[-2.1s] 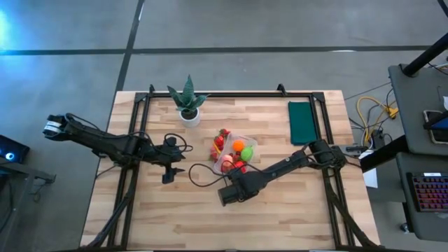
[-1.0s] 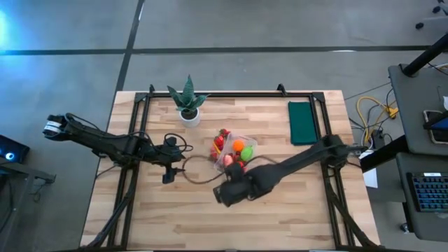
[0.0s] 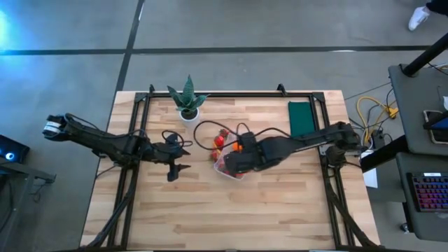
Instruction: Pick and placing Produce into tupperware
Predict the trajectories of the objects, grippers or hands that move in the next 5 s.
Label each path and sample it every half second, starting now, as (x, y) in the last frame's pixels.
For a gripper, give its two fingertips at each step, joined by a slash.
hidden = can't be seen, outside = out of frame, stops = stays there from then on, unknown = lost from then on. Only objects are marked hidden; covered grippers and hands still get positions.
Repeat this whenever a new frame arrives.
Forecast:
robot's left gripper: (190, 154)/(191, 165) (191, 147)/(194, 157) (191, 143)/(194, 151) (191, 140)/(194, 148) (191, 141)/(193, 149) (191, 139)/(194, 147) (195, 144)/(197, 151) (202, 141)/(203, 149) (203, 138)/(204, 146) (202, 135)/(205, 143) (202, 133)/(204, 141)
robot's right gripper: (235, 156)/(246, 153) (261, 156)/(273, 154) (271, 178)/(283, 176) (267, 208)/(279, 207) (260, 219)/(271, 220) (270, 198)/(281, 198) (282, 188)/(294, 187) (275, 169)/(284, 166) (262, 156)/(265, 151) (264, 150)/(260, 144) (276, 144)/(275, 138)

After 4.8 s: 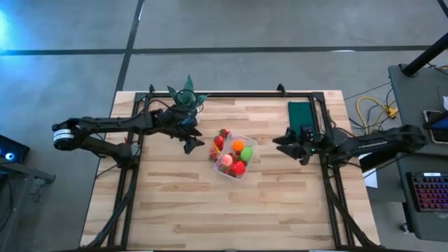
robot's left gripper: (202, 135)/(205, 142) (201, 131)/(204, 138) (203, 138)/(203, 147) (208, 137)/(208, 146) (208, 136)/(208, 146) (214, 136)/(212, 146) (220, 143)/(218, 151) (227, 154)/(226, 161) (225, 148)/(223, 155) (221, 151)/(219, 158) (225, 160)/(224, 167)
robot's right gripper: (276, 147)/(272, 140) (281, 141)/(281, 134) (284, 141)/(284, 135) (281, 142)/(282, 136) (289, 138)/(289, 130) stops

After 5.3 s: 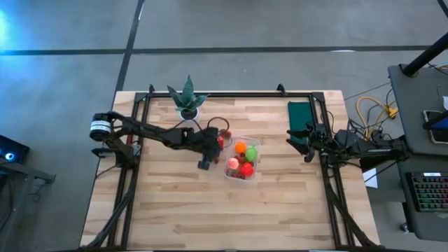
red strawberry: (225, 133) (225, 133) (225, 133) (244, 134) (249, 130) (258, 123) stops
robot's left gripper: (222, 148)/(220, 156) (228, 126)/(228, 135) (228, 126)/(228, 137) (230, 126)/(231, 137) (239, 127)/(239, 138) (245, 124)/(246, 135) (246, 121)/(247, 132) (225, 125)/(230, 134) (221, 124)/(226, 132) (221, 126)/(226, 133) (220, 129)/(223, 132)

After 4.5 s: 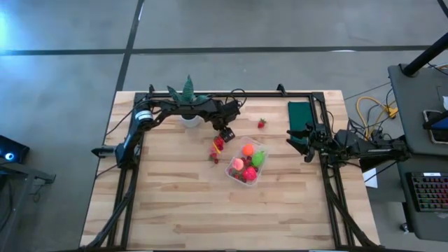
robot's left gripper: (221, 126)/(226, 133) (220, 129)/(223, 132) (225, 127)/(227, 130) (244, 152)/(244, 155) (251, 149)/(252, 157) (246, 142)/(248, 154) (239, 129)/(245, 140) (230, 120)/(237, 130) (221, 100)/(228, 110) (208, 107)/(215, 117) (193, 109)/(199, 119)
robot's right gripper: (287, 140)/(287, 132) (287, 140)/(287, 132) (287, 140)/(287, 132) (287, 140)/(287, 132) (287, 140)/(287, 132) (287, 140)/(287, 132) (295, 125)/(296, 118) (314, 108)/(309, 106) (289, 115)/(291, 116) (269, 131)/(278, 130) (259, 126)/(268, 127)

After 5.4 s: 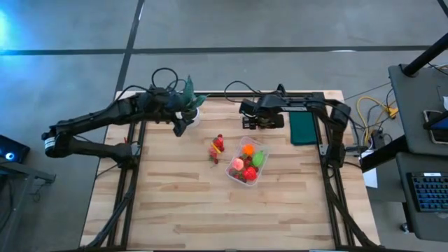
red strawberry: (262, 123) (262, 123) (262, 123) (259, 127) (247, 147) (248, 159) stops
robot's left gripper: (187, 109)/(193, 119) (187, 109)/(193, 120) (187, 109)/(193, 120) (187, 109)/(193, 120) (189, 108)/(195, 118) (194, 112)/(200, 123) (208, 121)/(208, 134) (213, 122)/(213, 135) (208, 107)/(207, 122) (222, 120)/(216, 132) (221, 131)/(215, 139)
robot's right gripper: (256, 128)/(266, 127) (257, 126)/(267, 126) (259, 125)/(266, 125) (259, 125)/(265, 124) (252, 142)/(257, 140) (255, 153)/(263, 149) (265, 126)/(275, 122) (273, 122)/(282, 117) (279, 123)/(287, 116) (292, 121)/(300, 114) (300, 130)/(304, 123)

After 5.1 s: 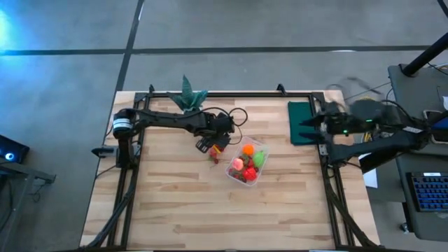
robot's left gripper: (221, 131)/(215, 139) (221, 131)/(216, 139) (222, 136)/(216, 144) (223, 139)/(217, 146) (223, 139)/(217, 146) (223, 137)/(217, 144) (223, 137)/(218, 144) (222, 138)/(217, 143) (229, 132)/(225, 138) (246, 156)/(242, 163) (248, 150)/(245, 162)
robot's right gripper: (299, 133)/(300, 124) (310, 141)/(306, 132) (294, 144)/(293, 135) (286, 144)/(285, 137) (283, 146)/(283, 139) stops

